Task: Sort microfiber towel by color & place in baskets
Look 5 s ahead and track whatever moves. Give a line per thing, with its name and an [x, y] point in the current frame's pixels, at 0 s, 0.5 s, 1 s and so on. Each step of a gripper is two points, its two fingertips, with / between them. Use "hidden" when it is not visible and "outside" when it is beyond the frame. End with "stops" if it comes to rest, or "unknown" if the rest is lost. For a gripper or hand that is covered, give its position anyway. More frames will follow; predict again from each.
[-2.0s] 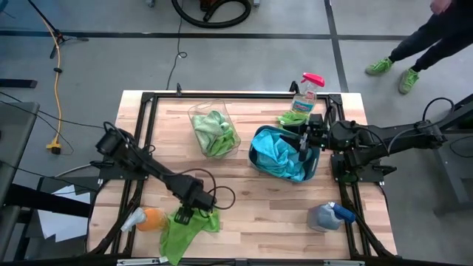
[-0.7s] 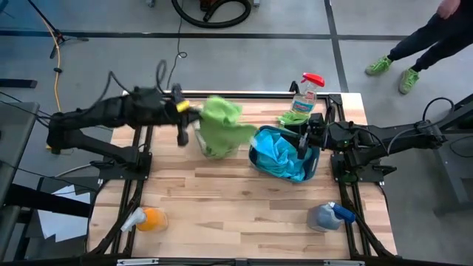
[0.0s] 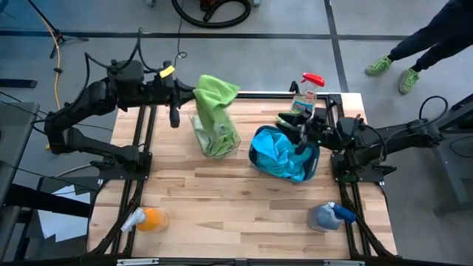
green microfiber towel: [214, 103] [218, 123] [216, 126] [208, 107] [209, 103] [214, 125] [217, 131] stops
robot's left gripper: [202, 92]/[202, 92] [208, 113]/[208, 113] [204, 117]/[204, 117] [199, 93]/[199, 93] [198, 86]/[198, 86] [204, 111]/[204, 111] [198, 124]/[198, 124] [206, 126]/[206, 126] [198, 136]/[198, 136] [199, 131]/[202, 136] [195, 119]/[200, 127]
robot's right gripper: [277, 123]/[279, 115] [271, 125]/[273, 116] [274, 105]/[275, 104] [274, 106]/[274, 106] [273, 108]/[273, 108] [273, 110]/[273, 110] [272, 113]/[272, 113] [266, 124]/[266, 124] [259, 134]/[259, 134] stops

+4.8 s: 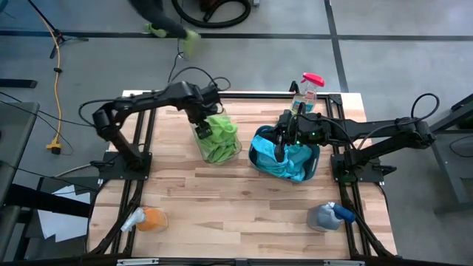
green microfiber towel: [304, 125] [304, 125] [304, 125] [304, 125] [304, 125] [304, 125] [305, 126] [301, 123] [289, 108] [265, 104] [237, 125]
robot's left gripper: [200, 123]/[204, 131] [190, 115]/[196, 122] [198, 108]/[202, 114] [194, 117]/[198, 123] [196, 115]/[200, 121] [197, 114]/[201, 119] [197, 115]/[201, 119] [196, 111]/[197, 117] [187, 107]/[187, 115] [188, 107]/[188, 115] [207, 116]/[205, 126]
robot's right gripper: [259, 134]/[259, 134] [258, 128]/[258, 128] [291, 103]/[301, 100] [297, 120]/[310, 120] [297, 123]/[310, 124] [297, 124]/[309, 126] [301, 130]/[311, 131] [307, 135]/[307, 135] [296, 107]/[296, 107] [281, 95]/[281, 95] [250, 121]/[250, 121]

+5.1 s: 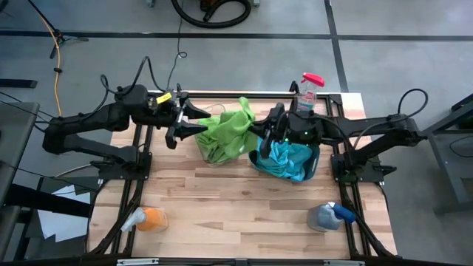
green microfiber towel: [215, 134] [215, 134] [215, 134] [215, 134] [215, 134] [215, 134] [215, 134] [215, 136] [216, 140] [216, 145] [216, 148]
green microfiber towel: [232, 129] [233, 142] [232, 152] [233, 153] [226, 142] [218, 130] [213, 119] [213, 123] [212, 131] [213, 134] [214, 135]
clear plastic basket: [215, 134] [215, 134] [215, 134] [215, 134] [215, 134] [215, 134] [215, 134] [215, 135] [215, 137] [215, 142] [216, 146]
robot's left gripper: [210, 117]/[207, 127] [229, 130]/[227, 142] [233, 135]/[231, 150] [241, 146]/[238, 162] [235, 147]/[235, 147] [198, 102]/[198, 102] [210, 100]/[210, 100] [212, 116]/[212, 116] [208, 129]/[208, 129] [206, 131]/[211, 135] [205, 124]/[211, 131]
robot's right gripper: [247, 125]/[247, 125] [244, 139]/[244, 139] [244, 149]/[244, 149] [236, 151]/[236, 151] [242, 145]/[244, 137] [265, 131]/[273, 118] [269, 132]/[277, 120] [271, 132]/[279, 121] stops

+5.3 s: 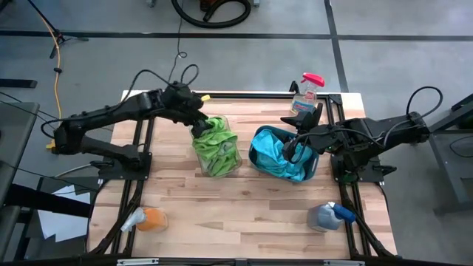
robot's left gripper: [207, 119]/[212, 126] [198, 110]/[197, 121] [189, 127]/[188, 130] [180, 129]/[180, 129] [168, 128]/[168, 128] [161, 132]/[161, 132] [164, 134]/[164, 134] [170, 138]/[170, 138] [175, 140]/[175, 140] [178, 142]/[178, 142] [178, 142]/[178, 142]
robot's right gripper: [272, 131]/[280, 120] [269, 125]/[277, 114] [264, 123]/[270, 112] [265, 129]/[265, 128] [268, 139]/[268, 139] [274, 147]/[274, 147] [278, 150]/[278, 150] [278, 150]/[278, 150] [281, 149]/[281, 149] [301, 147]/[301, 147] [325, 147]/[325, 147]

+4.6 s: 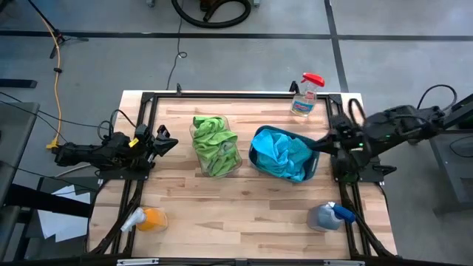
robot's right gripper: [308, 148]/[308, 148] [326, 147]/[326, 147] [325, 138]/[325, 138] [313, 136]/[313, 136] [318, 137]/[318, 137] [318, 141]/[318, 141] [312, 146]/[312, 146] [308, 150]/[308, 150] [302, 155]/[302, 155] [297, 160]/[297, 160] [297, 160]/[297, 160]

